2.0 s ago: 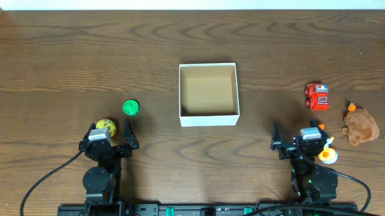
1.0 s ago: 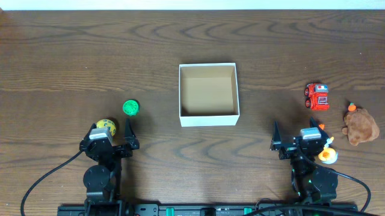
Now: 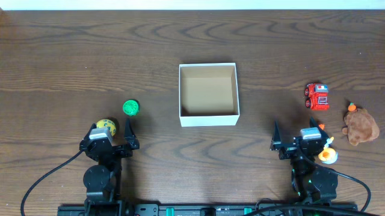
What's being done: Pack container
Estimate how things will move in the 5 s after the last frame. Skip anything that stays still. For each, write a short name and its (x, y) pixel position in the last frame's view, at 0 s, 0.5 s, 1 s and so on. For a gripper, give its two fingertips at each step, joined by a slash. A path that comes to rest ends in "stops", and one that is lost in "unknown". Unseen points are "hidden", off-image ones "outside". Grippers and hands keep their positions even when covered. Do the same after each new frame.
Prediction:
red toy fire truck: (317, 97) (317, 97) (317, 97) (317, 97) (317, 97) (317, 97) (315, 97) (315, 97) (315, 97) (294, 78) (238, 71)
robot's right gripper: (275, 122)/(308, 118) (271, 124)/(303, 122) (297, 94)/(331, 95) (318, 77)/(351, 80) (310, 89)/(340, 92) (308, 91)/(333, 93) (309, 89)/(324, 90) (310, 88)/(323, 89) (310, 88)/(323, 89) (294, 64)/(308, 64) (221, 65)/(235, 64)

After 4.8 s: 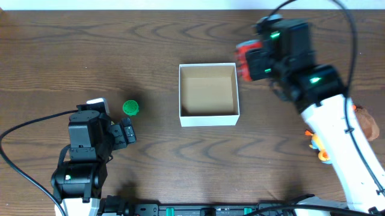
red toy fire truck: (250, 60) (220, 86) (220, 89) (219, 88) (219, 88) (219, 88) (219, 88) (219, 88) (219, 88) (219, 88) hidden
brown plush capybara: (360, 125) (360, 125) (360, 125) (360, 125) (360, 125) (360, 125) (357, 123) (326, 86) (250, 62) (215, 76) (200, 90)
robot's right gripper: (240, 57)/(254, 54) (216, 75)/(229, 76) (214, 81)/(227, 81) (208, 69)/(238, 66) (331, 66)/(368, 76) (357, 109)/outside (361, 123)/(363, 124) (343, 82)/(344, 82) (231, 64)/(232, 64) (212, 76)/(213, 76) (196, 93)/(197, 93)

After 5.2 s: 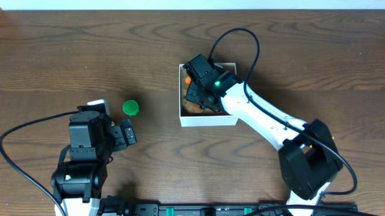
yellow and blue toy duck: (322, 145) (322, 145) (322, 145) (322, 145) (322, 145) (322, 146) (317, 141) (281, 103) (243, 97) (236, 99) (237, 100)
robot's right gripper: (197, 95)/(198, 95) (201, 86)/(213, 91) (193, 81)/(213, 85) (279, 66)/(309, 82) (317, 117)/(345, 136) (318, 130)/(327, 136) (322, 134)/(322, 134) (298, 82)/(298, 82) (232, 75)/(232, 75) (232, 73)/(232, 73) (223, 83)/(223, 83)

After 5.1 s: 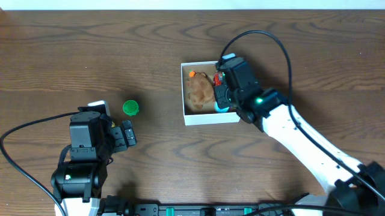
yellow and blue toy duck: (237, 101) (241, 100) (246, 100) (250, 100) (251, 101) (252, 99) (254, 89) (256, 79) (239, 71) (214, 97) (214, 104)
robot's right gripper: (221, 86)/(221, 86) (215, 92)/(215, 92) (215, 93)/(215, 93) (209, 102)/(223, 96) (253, 65)/(274, 65) (252, 96)/(269, 97) (253, 107)/(253, 107) (258, 99)/(259, 99) (234, 78)/(234, 78) (221, 104)/(222, 104) (215, 110)/(230, 95)

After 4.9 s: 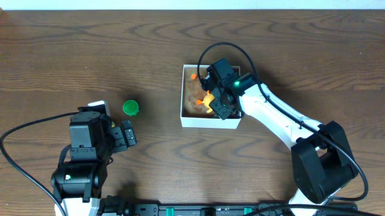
yellow and blue toy duck: (215, 103) (211, 108) (209, 112) stops
yellow patterned ball: (106, 129) (106, 129) (106, 129) (106, 129) (106, 129) (106, 130) (106, 130) (123, 93) (181, 87) (201, 95) (200, 106)
robot's left gripper: (96, 131)/(128, 124) (96, 131)/(128, 124) (97, 131)/(128, 124) (82, 124)/(111, 107) (92, 138)/(117, 121) (97, 143)/(121, 128) (103, 139)/(115, 131) (114, 104)/(125, 99) (181, 88)/(191, 92) (188, 98)/(206, 107) (181, 89)/(208, 101)
robot's right gripper: (216, 110)/(228, 99) (225, 83)/(248, 69) (281, 86)/(312, 93) (283, 89)/(313, 98) stops

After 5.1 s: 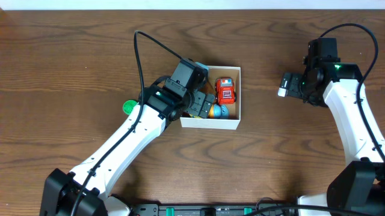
yellow patterned ball: (199, 109) (206, 110) stops
robot's left gripper: (180, 91)/(207, 102) (191, 98)/(195, 100) (202, 105)/(203, 106) (207, 112)/(208, 113) (199, 100)/(210, 106) (153, 86)/(185, 95) (118, 101)/(148, 95) (116, 112)/(141, 103) (119, 113)/(143, 104) (123, 112)/(139, 106) (125, 115)/(137, 111)

